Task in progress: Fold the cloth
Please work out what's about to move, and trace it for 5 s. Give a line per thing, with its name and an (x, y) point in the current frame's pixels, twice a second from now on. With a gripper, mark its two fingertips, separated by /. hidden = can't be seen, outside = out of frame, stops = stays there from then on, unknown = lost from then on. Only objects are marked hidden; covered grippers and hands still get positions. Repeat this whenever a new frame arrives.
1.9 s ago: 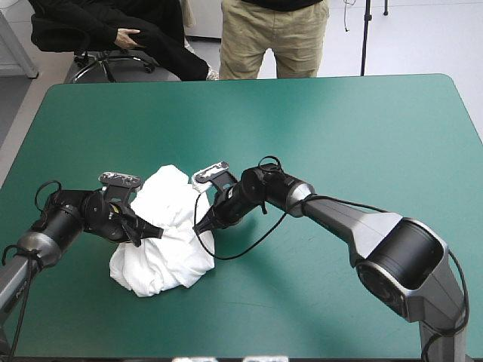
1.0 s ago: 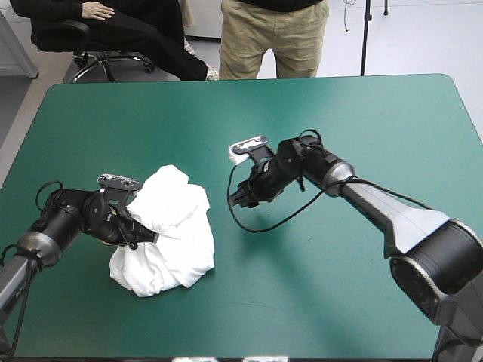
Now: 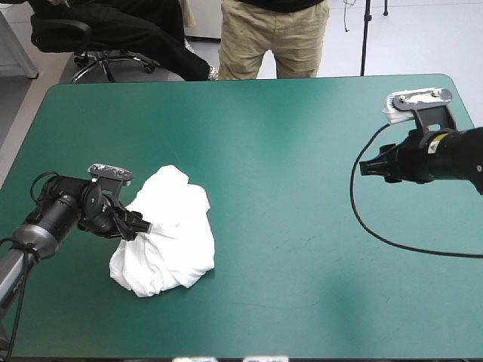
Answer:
white cloth garment: (165, 234) (165, 234) (185, 237) (210, 241) (242, 256) (252, 262) stops
left gripper: (134, 236)/(136, 233) (150, 228)/(153, 226) (177, 229)/(180, 227) (205, 231)/(208, 229) (240, 247)/(243, 244) (245, 250)/(258, 240) (203, 241)/(221, 227) (184, 264)/(200, 250) (188, 268)/(202, 256) (192, 266)/(199, 260) (194, 264)/(197, 262)
right gripper: (391, 179)/(382, 149) (404, 195)/(396, 164) (406, 198)/(398, 166) (406, 198)/(398, 166) (405, 198)/(397, 166) (405, 198)/(397, 166) (403, 198)/(396, 166) (403, 198)/(396, 166) (403, 198)/(396, 166) (371, 208)/(361, 179) (332, 222)/(320, 199)

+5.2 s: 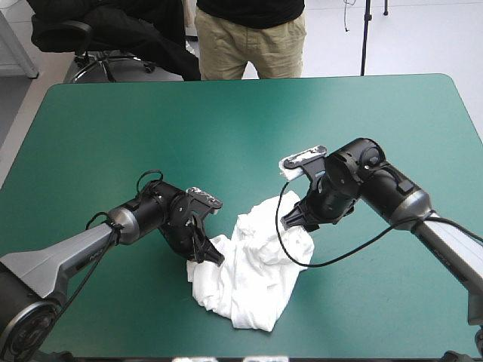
white cloth garment: (252, 262) (252, 262) (252, 238) (251, 214) (251, 190) (251, 205) (252, 219) (253, 234) (252, 213) (253, 205) (253, 205)
left gripper: (194, 264)/(197, 262) (194, 264)/(197, 262) (182, 231)/(185, 229) (169, 198)/(172, 195) (157, 164)/(160, 162) (157, 178)/(160, 175) (156, 192)/(159, 189) (156, 206)/(159, 204) (183, 188)/(186, 186) (178, 179)/(183, 175) (158, 178)/(172, 165)
right gripper: (311, 230)/(298, 212) (310, 249)/(299, 236) (320, 224)/(312, 214) (331, 198)/(326, 191) (341, 171)/(339, 168) (348, 181)/(347, 178) (355, 191)/(354, 188) (362, 201)/(361, 198) (337, 179)/(335, 174) (338, 175)/(333, 164) (356, 171)/(348, 150)

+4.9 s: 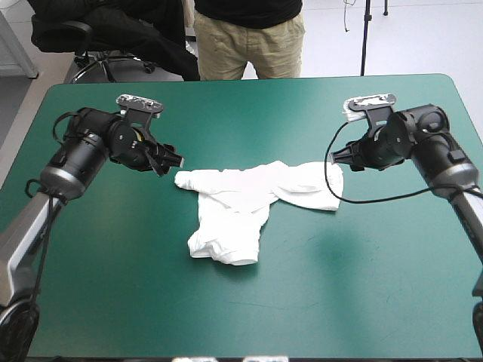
white cloth garment: (253, 205) (253, 205) (253, 206) (254, 206) (254, 206) (254, 206) (254, 206) (252, 204) (239, 131) (223, 96) (238, 168)
left gripper: (154, 171)/(168, 158) (177, 216)/(194, 202) (190, 246)/(206, 233) (196, 250)/(201, 247) (198, 251)/(201, 249) (198, 251)/(201, 249) (198, 251)/(201, 249) (190, 223)/(193, 221) (120, 87)/(123, 84) (72, 18)/(75, 15) (122, 159)/(125, 157)
right gripper: (355, 170)/(346, 150) (364, 176)/(355, 152) (365, 176)/(356, 152) (365, 176)/(356, 152) (355, 179)/(347, 159) (338, 193)/(331, 178) (326, 198)/(324, 193) (332, 196)/(329, 193) (388, 72)/(385, 68) (433, 6)/(430, 2) (428, 121)/(426, 117)

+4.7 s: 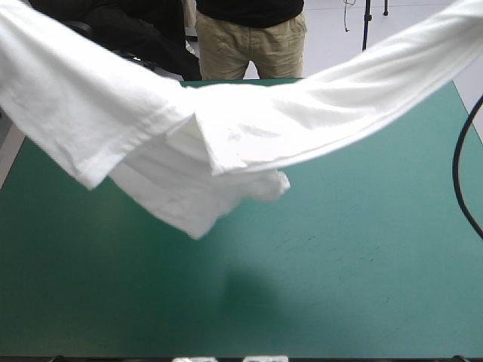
white cloth garment: (215, 112) (259, 220) (255, 232) (254, 232) (254, 231) (254, 231) (254, 231) (254, 231) (254, 231) (254, 231) (250, 202)
left gripper: outside (122, 159)/(125, 157) (157, 171)/(160, 169) (164, 170)/(169, 167) (159, 165)/(170, 158) (149, 164)/(165, 154) (152, 175)/(166, 166) (158, 182)/(169, 174) (162, 181)/(169, 176) (166, 180)/(170, 177) (155, 163)/(158, 161)
right gripper: outside (428, 121)/(426, 117) (361, 146)/(359, 144) (347, 151)/(343, 148) (352, 152)/(343, 147) (365, 149)/(352, 138) (370, 148)/(358, 133) (356, 177)/(346, 164) (332, 224)/(326, 216) (308, 272)/(305, 268) (318, 223)/(316, 220)

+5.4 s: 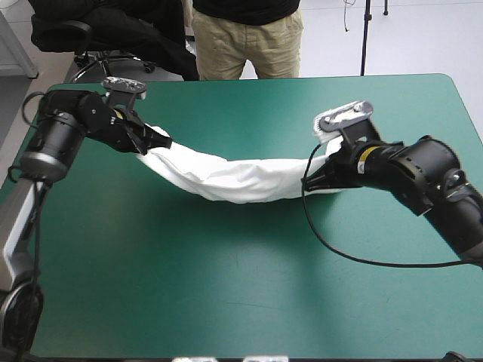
white cloth garment: (246, 175) (254, 128) (262, 88) (253, 153) (257, 178) (261, 196) (265, 213) stops
left gripper: (143, 148)/(146, 146) outside outside (92, 20)/(97, 17) (113, 56)/(120, 51) (137, 98)/(147, 91) (162, 140)/(175, 131) (150, 151)/(167, 140) (153, 209)/(171, 196) (172, 292)/(191, 280) (173, 306)/(185, 297)
right gripper: (333, 167)/(331, 164) outside outside (410, 38)/(408, 35) (389, 68)/(385, 62) (365, 102)/(358, 94) (340, 136)/(332, 126) (352, 143)/(342, 128) (369, 175)/(359, 154) (376, 200)/(365, 178) (376, 202)/(365, 180)

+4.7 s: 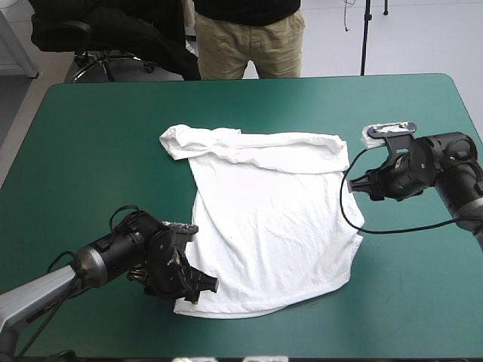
white cloth garment: (266, 216) (265, 216) (265, 216) (265, 216) (265, 216) (266, 202) (274, 163) (274, 123) (260, 119) (260, 88) (262, 106)
left gripper: (172, 305)/(189, 293) (174, 306)/(182, 301) (175, 307)/(178, 305) (175, 307)/(178, 305) (176, 306)/(179, 304) (186, 261)/(189, 259) (169, 138)/(172, 135) (111, 20)/(115, 17) outside outside outside
right gripper: (376, 200)/(365, 178) (375, 203)/(365, 183) (363, 226)/(354, 207) (350, 247)/(343, 233) (346, 249)/(343, 242) (347, 225)/(345, 222) (360, 144)/(357, 141) (406, 45)/(403, 40) (442, 6)/(439, 2) outside outside

